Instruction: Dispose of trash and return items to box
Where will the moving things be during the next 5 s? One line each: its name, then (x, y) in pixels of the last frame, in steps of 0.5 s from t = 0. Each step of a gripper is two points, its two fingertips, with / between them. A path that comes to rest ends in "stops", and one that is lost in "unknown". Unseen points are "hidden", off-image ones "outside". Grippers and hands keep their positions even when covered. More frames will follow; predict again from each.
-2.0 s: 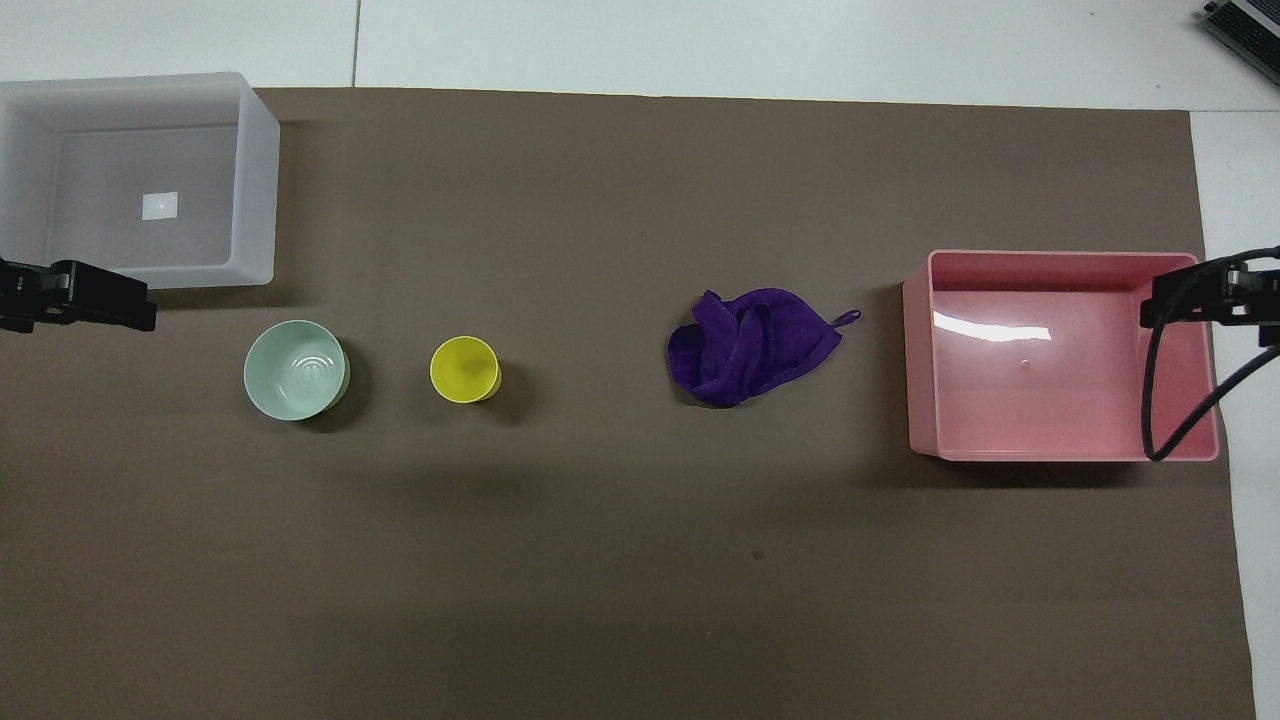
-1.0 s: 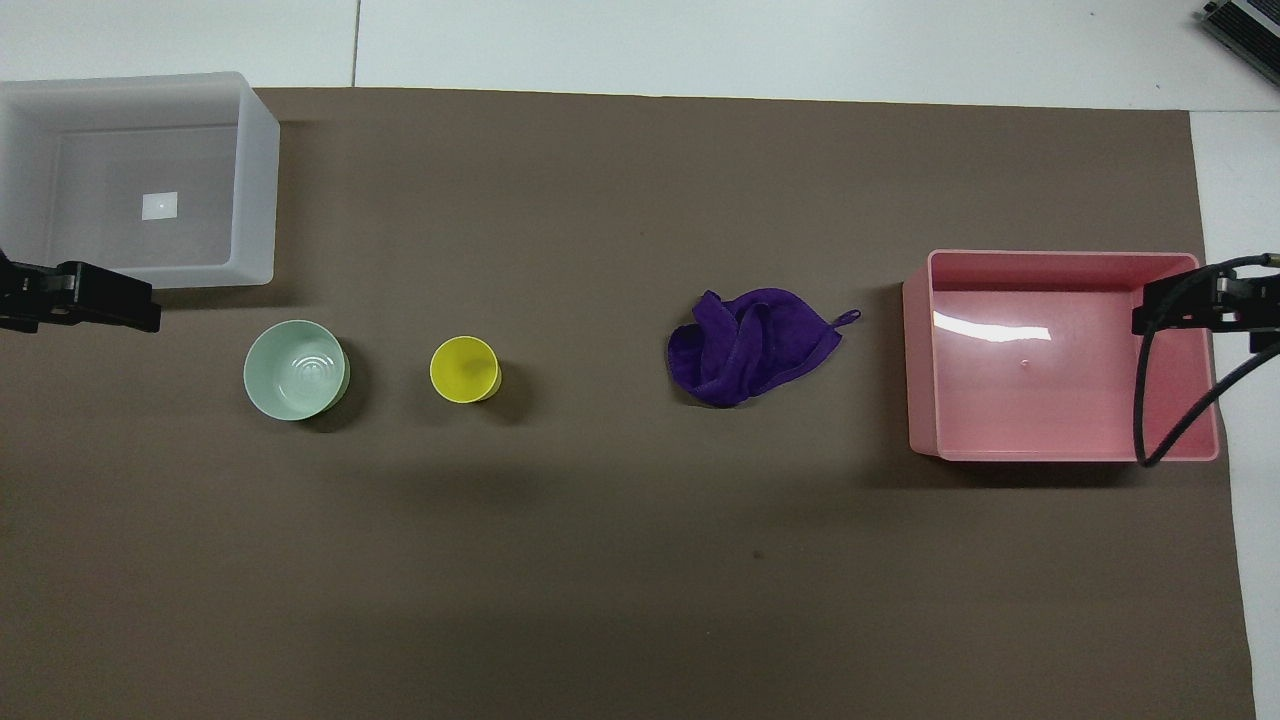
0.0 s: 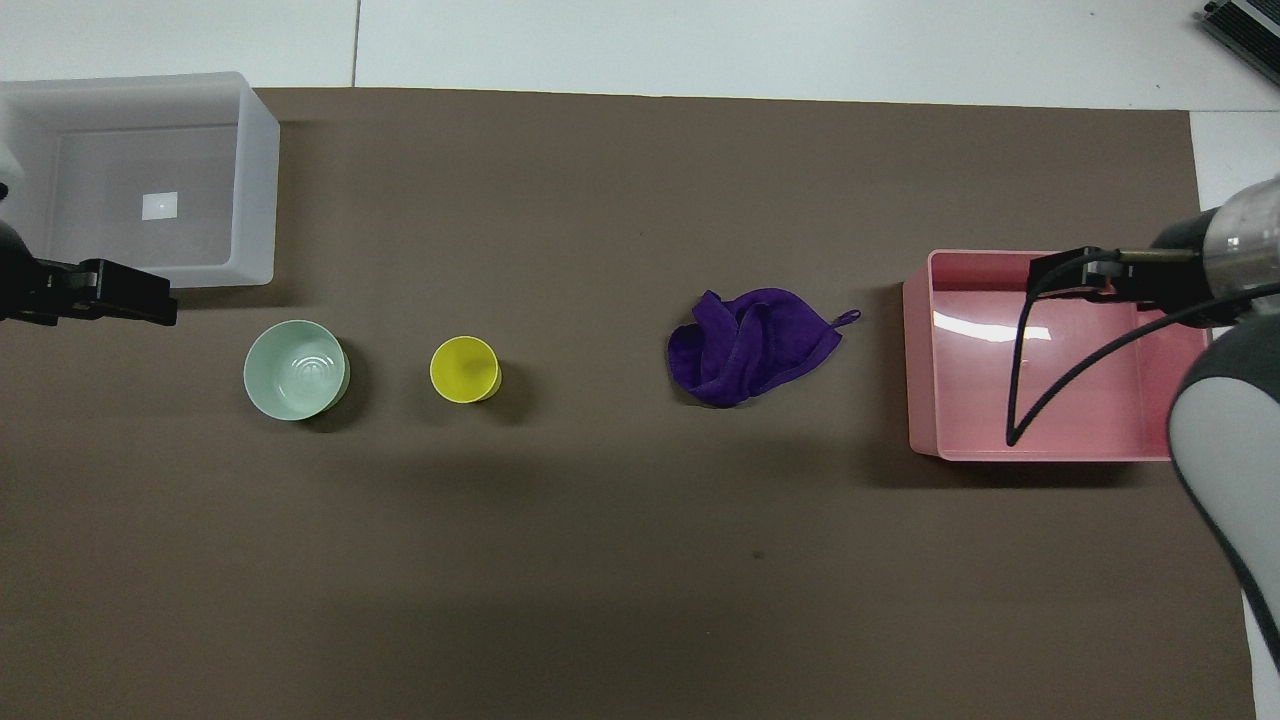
pale green bowl: (296, 370) (296, 370) (296, 370) (296, 370) (296, 370) (310, 333) (201, 254) (130, 161) (124, 150) (145, 149) (168, 176)
purple cloth: (752, 346) (752, 346) (752, 346) (752, 346) (752, 346) (748, 336) (842, 307) (985, 302) (1065, 317) (1045, 334) (1018, 348)
robot's left gripper: (177, 300)/(70, 301) (222, 309)/(132, 315) (264, 324)/(184, 328) (293, 340)/(221, 345) (292, 341)/(244, 349) (257, 329)/(256, 329) (144, 260)/(142, 261) (67, 163)/(65, 163) (69, 158)/(68, 159) (98, 157)/(96, 157) (118, 182)/(110, 185)
robot's right gripper: (1045, 280)/(949, 271) (860, 269)/(779, 264) (775, 312)/(702, 318) (768, 327)/(700, 339) (749, 341)/(717, 347) (746, 329)/(739, 329) (846, 303)/(837, 303) (1013, 300)/(1003, 301) (1090, 316)/(1080, 316) (1051, 337)/(1043, 337) (1022, 349)/(1015, 349)

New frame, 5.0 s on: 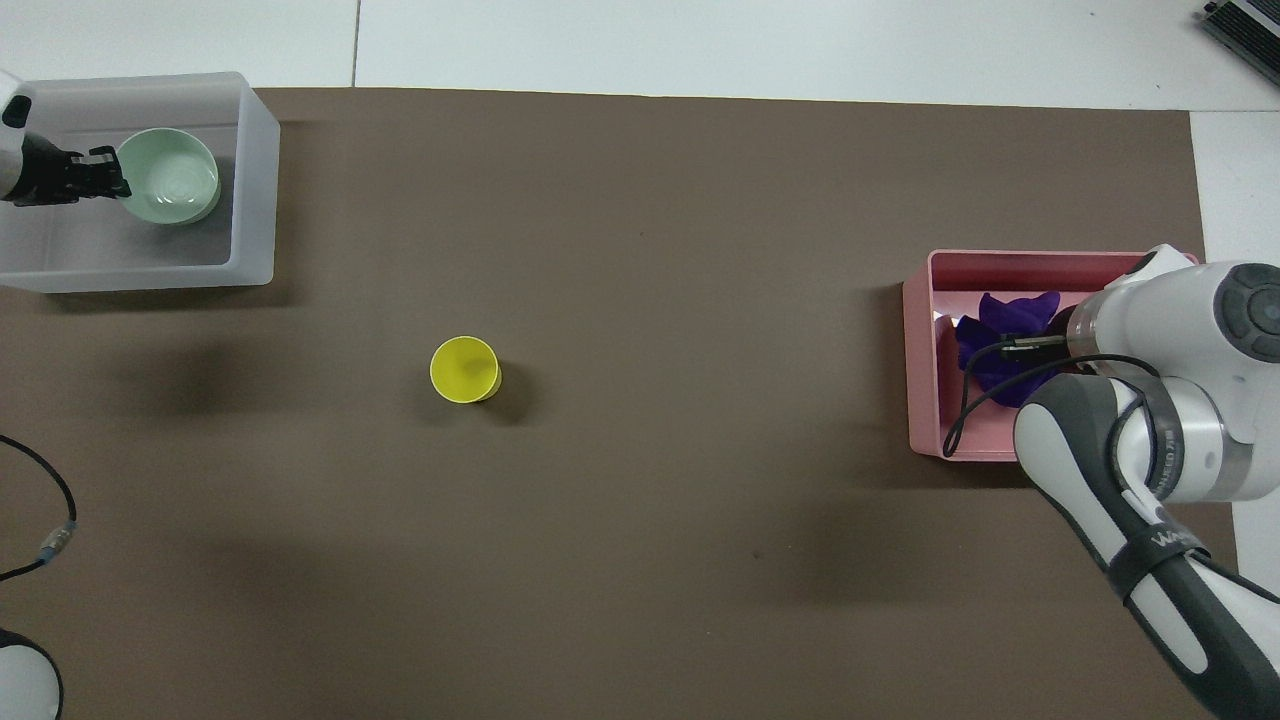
yellow cup: (466, 370) (466, 370) (466, 370) (466, 370) (466, 370) (466, 370) (462, 364) (428, 332) (319, 249) (208, 187) (154, 157)
robot's left gripper: (113, 180)/(110, 181) (123, 164)/(80, 178) (181, 181)/(102, 195) (350, 274)/(271, 278) (442, 334)/(368, 335) (466, 365)/(399, 363) (450, 369)/(445, 369) (372, 303)/(370, 303) (234, 215)/(232, 216) (121, 168)/(119, 168) (105, 158)/(103, 158)
robot's right gripper: (1023, 347)/(1016, 347) (1044, 350)/(998, 350) (1095, 341)/(1014, 338) (1230, 350)/(1125, 342) outside/(1169, 347) (1244, 373)/(1134, 362) (1235, 382)/(1126, 372) stops

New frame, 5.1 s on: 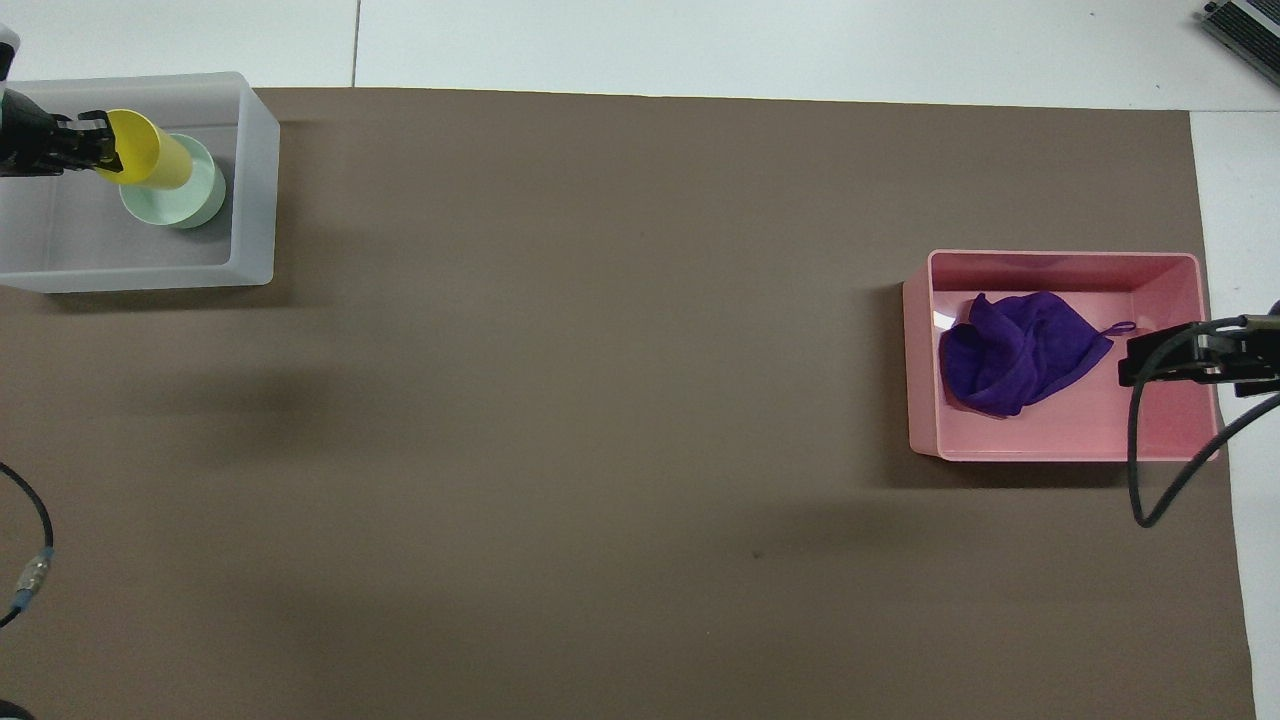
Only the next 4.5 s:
yellow cup: (144, 152) (142, 152) (146, 154) (162, 173) stops
robot's left gripper: (107, 158)/(105, 159) (104, 151)/(102, 152) (113, 161)/(111, 162) (123, 175)/(120, 176) (133, 161)/(95, 172) (144, 146)/(61, 155) (233, 219)/(138, 209) (190, 253)/(83, 239) (200, 281)/(90, 262) (168, 312)/(57, 297)

